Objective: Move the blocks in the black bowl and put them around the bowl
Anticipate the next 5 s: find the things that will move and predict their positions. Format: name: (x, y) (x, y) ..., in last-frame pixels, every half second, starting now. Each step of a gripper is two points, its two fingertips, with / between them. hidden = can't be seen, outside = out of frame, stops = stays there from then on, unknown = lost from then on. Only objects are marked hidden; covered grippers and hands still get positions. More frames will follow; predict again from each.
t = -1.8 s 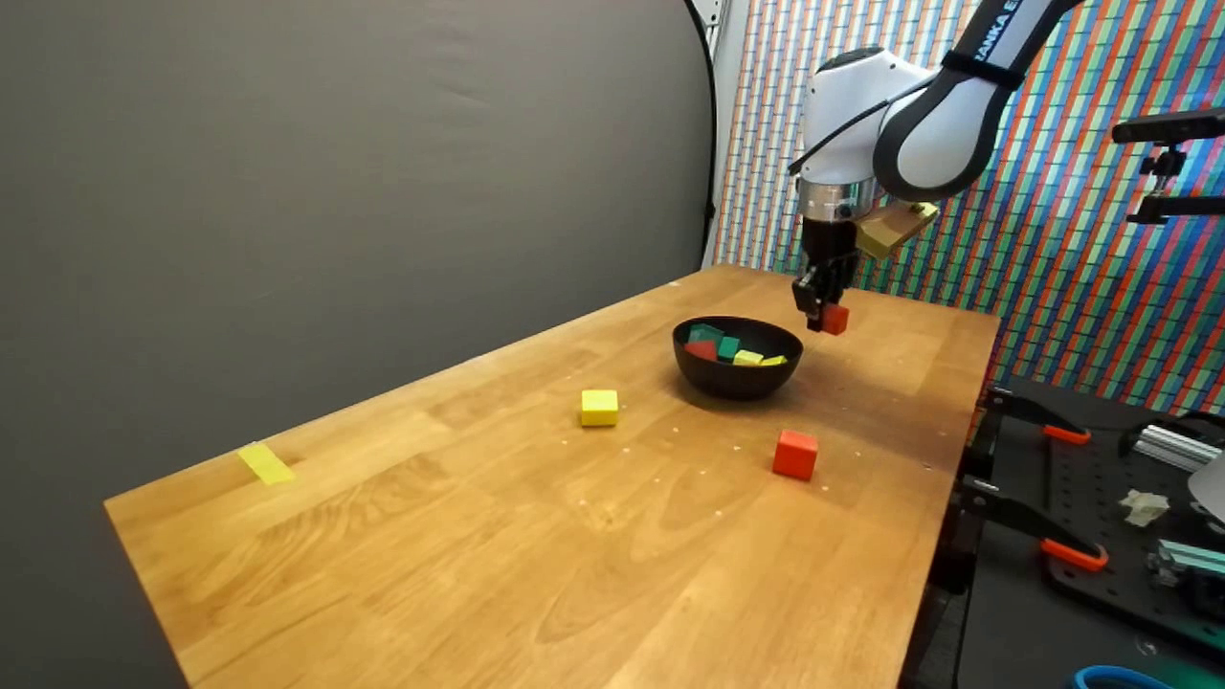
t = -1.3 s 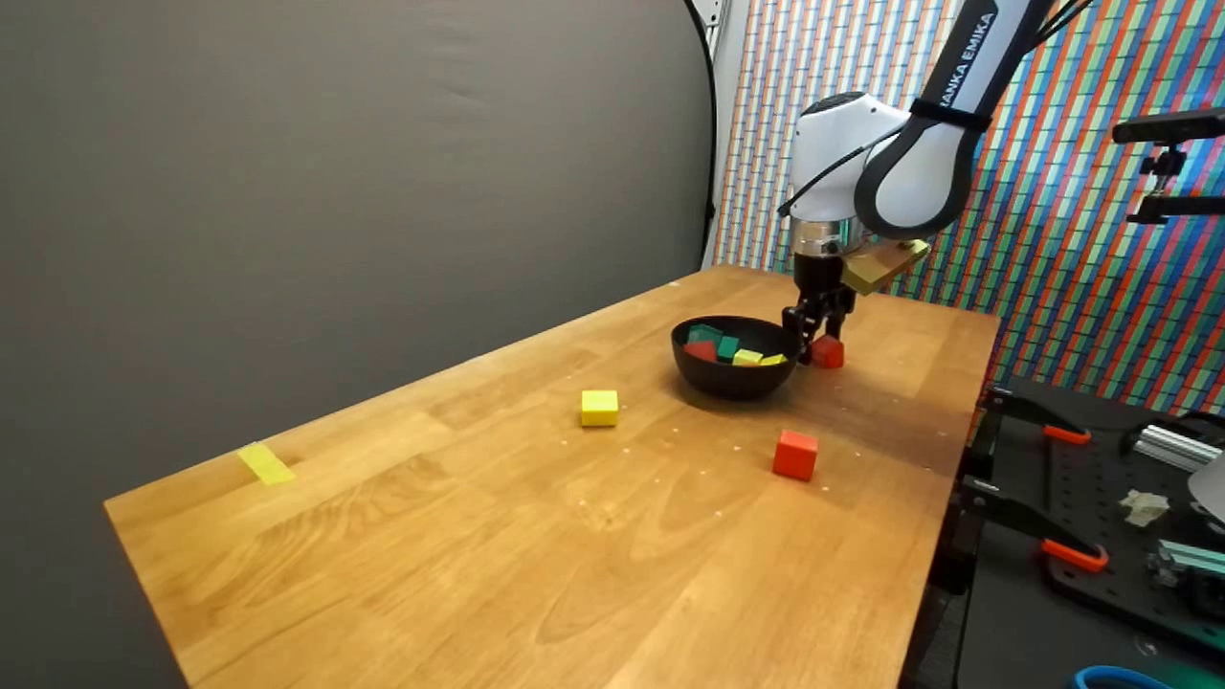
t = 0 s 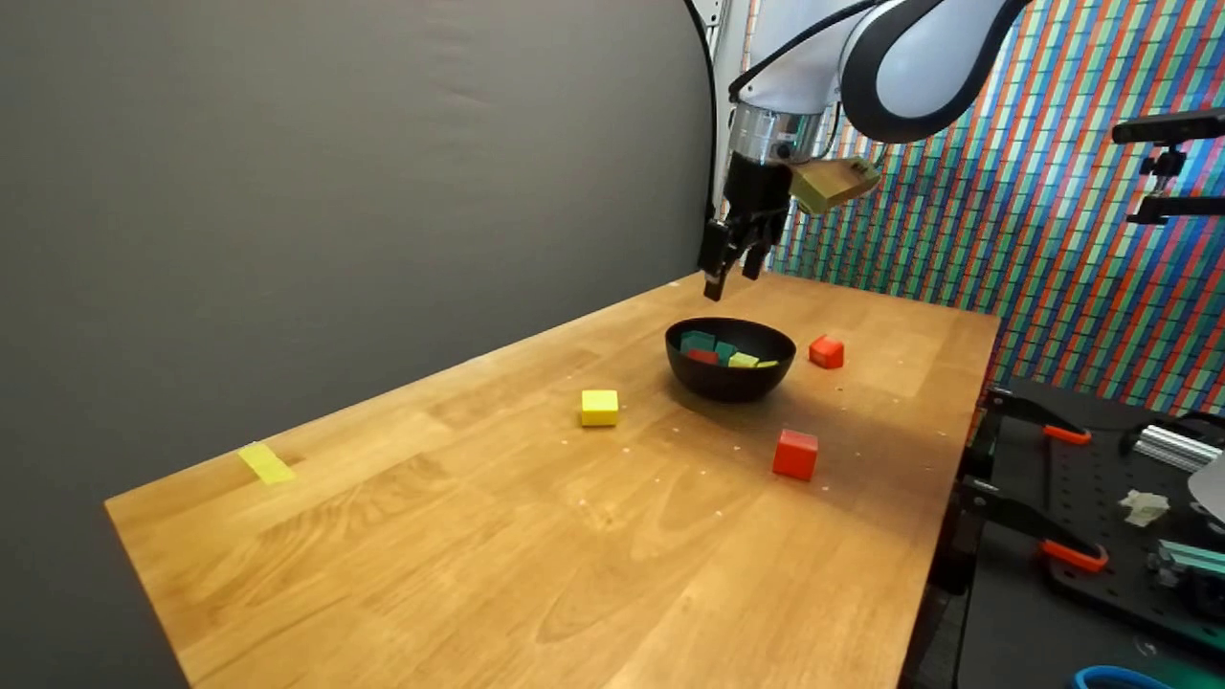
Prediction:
red block: (701, 360) (701, 360) (701, 360) (701, 360) (701, 360) (704, 362) (706, 363) (708, 364) (723, 337) (746, 297) (769, 256)
gripper: (746, 278)/(712, 299) (708, 344)/(679, 357) (740, 331)/(694, 338) (761, 332)/(711, 335) (753, 350)/(695, 349) (732, 357)/(675, 352) (722, 362)/(690, 358) (731, 364)/(684, 359) (723, 366)/(691, 363) (728, 320)/(697, 316) (786, 254)/(758, 250)

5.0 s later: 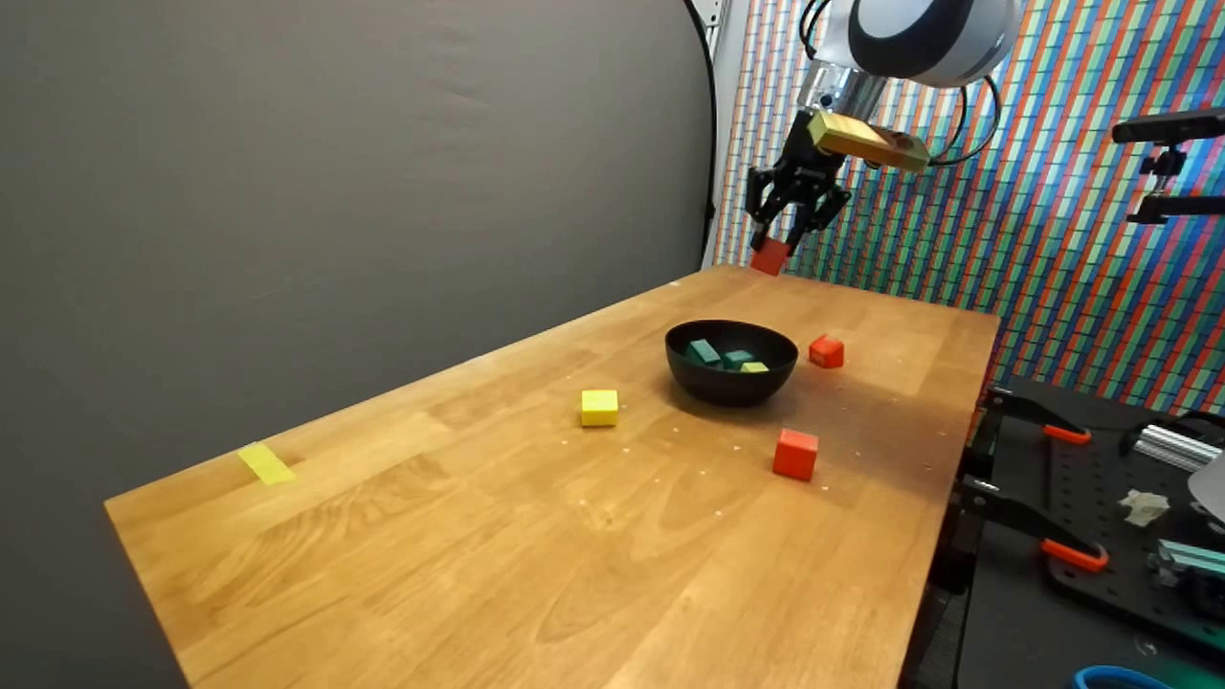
red block: (769, 256) (775, 289) (742, 306) (726, 316) (723, 318) (723, 318) (723, 318) (723, 318) hidden (723, 318) (723, 318)
gripper: (786, 254)/(758, 250) (791, 283)/(765, 283) (753, 298)/(729, 302) (746, 298)/(703, 308) (730, 265)/(697, 281) (715, 314)/(701, 332) (724, 340)/(719, 359) (714, 352)/(705, 366) (716, 357)/(710, 366) (707, 358)/(706, 360) (710, 344)/(704, 352)

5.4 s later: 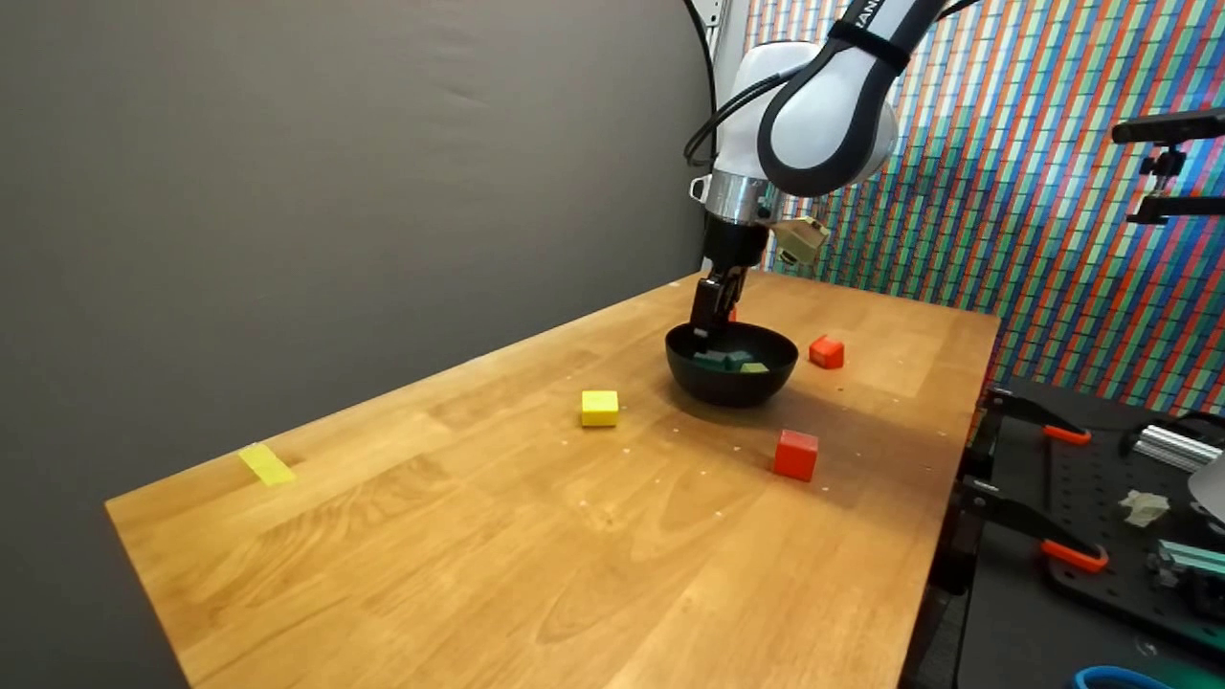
green block: (710, 364) (710, 363) (712, 360) (706, 331) (683, 310) (635, 301) (599, 326) (588, 347) stops
gripper: (715, 334)/(700, 352) (716, 343)/(698, 364) (706, 360)/(696, 370) (701, 351)/(693, 358) (683, 278)/(679, 290) (629, 265)/(627, 280) (590, 320)/(588, 334) (584, 325)/(582, 353) (592, 278)/(597, 318) (681, 271)/(682, 301) (690, 302)/(692, 332)

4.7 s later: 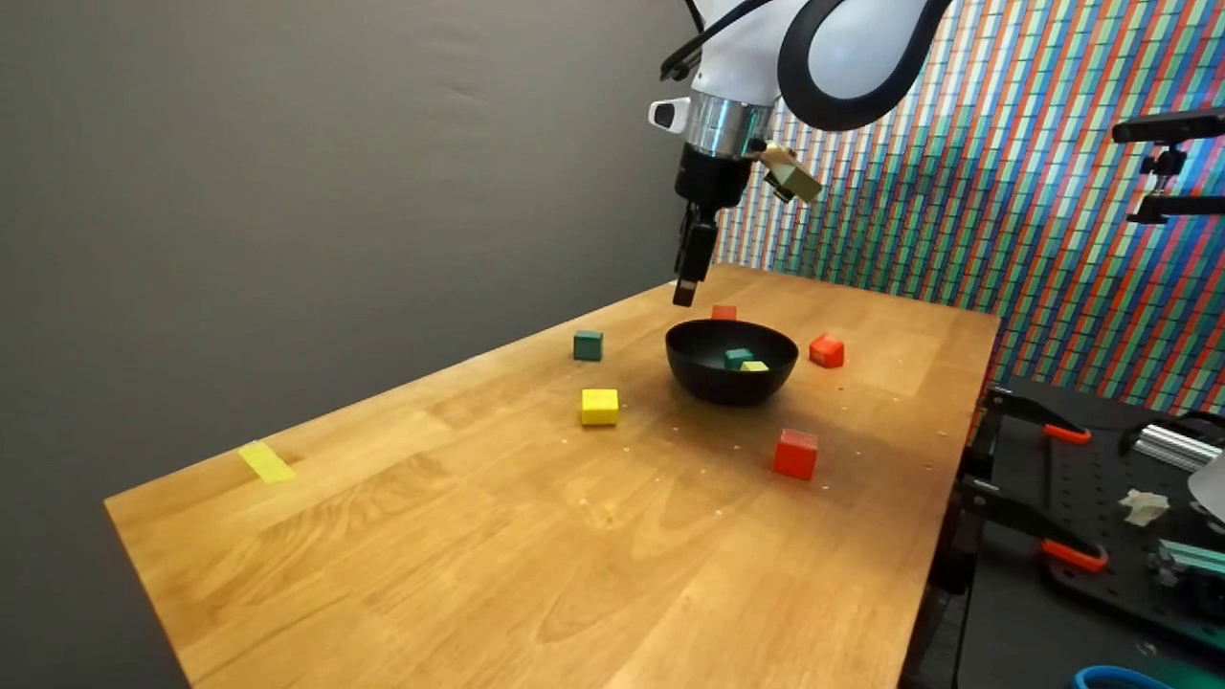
red block: hidden hidden hidden hidden hidden (739, 342) (842, 364) (805, 404) (803, 412) stops
gripper: (680, 274)/(681, 305) (700, 318)/(700, 349) (704, 340)/(702, 371) (709, 365)/(707, 384) (702, 371)/(699, 377) (730, 317)/(728, 323) (843, 362)/(842, 369) (806, 406)/(801, 412) (816, 415)/(803, 429) (819, 403)/(797, 427) (808, 323)/(785, 346)

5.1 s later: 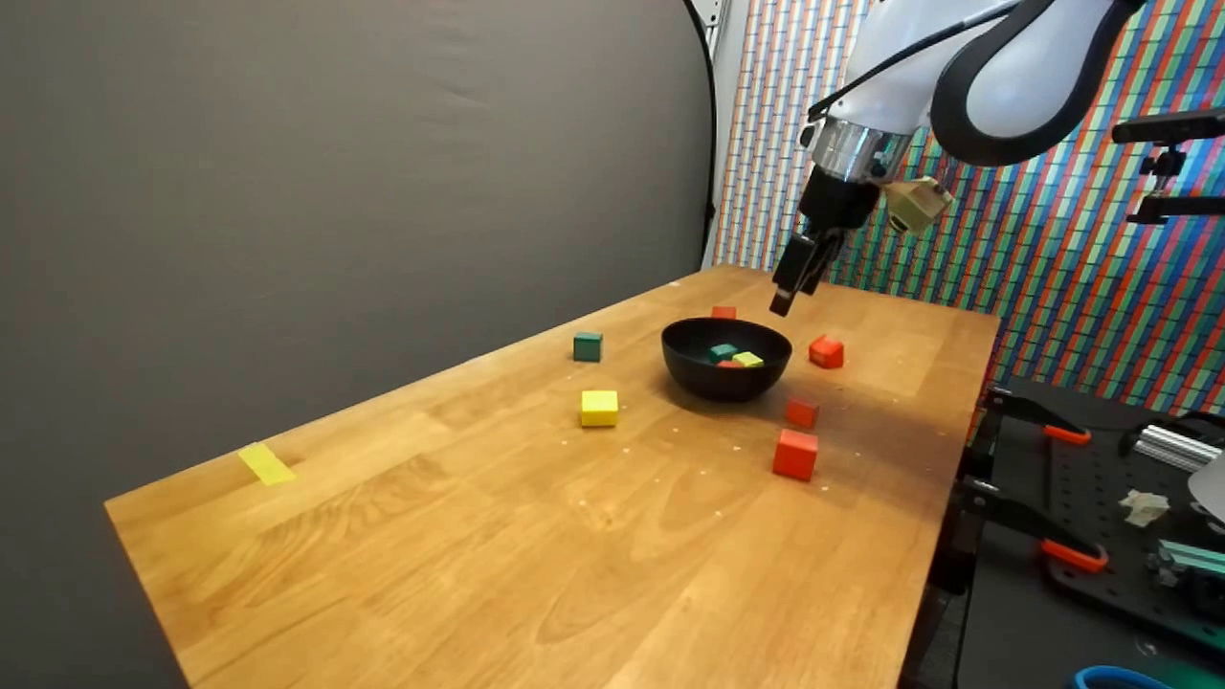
green block: (722, 356) (722, 356) (722, 355) (722, 353) (718, 353) (711, 354) (706, 332) (690, 309) (664, 307) (640, 309) (627, 313)
gripper: (802, 295)/(778, 315) (800, 298)/(776, 320) (739, 318)/(709, 337) (726, 336)/(694, 359) (724, 345)/(692, 369) (714, 364)/(697, 378) (715, 358)/(702, 369) (708, 272)/(694, 284) (679, 295)/(663, 303) (648, 313)/(632, 319) (635, 317)/(612, 324)

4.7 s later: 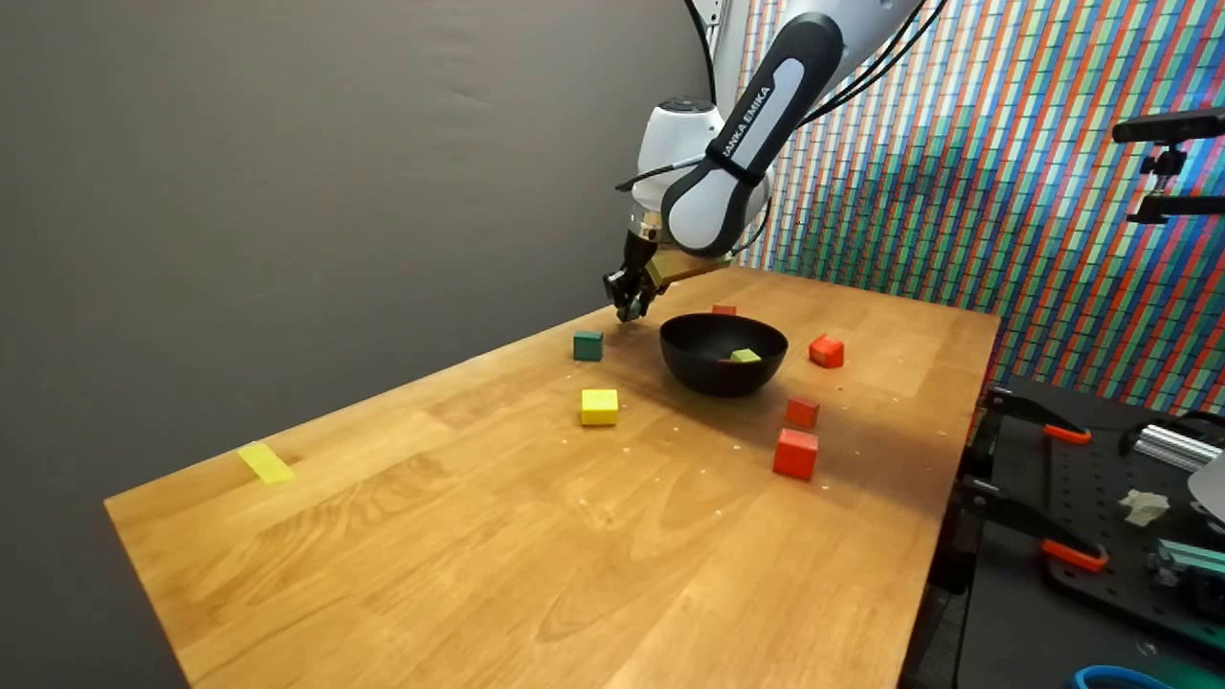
gripper: (639, 315)/(623, 321) (637, 315)/(604, 325) (649, 291)/(611, 308) (684, 247)/(650, 266) (731, 272)/(700, 292) (738, 304)/(708, 327) (750, 347)/(717, 369) (748, 358)/(710, 375) (736, 357)/(696, 370) (735, 349)/(698, 365) (726, 356)/(701, 368)

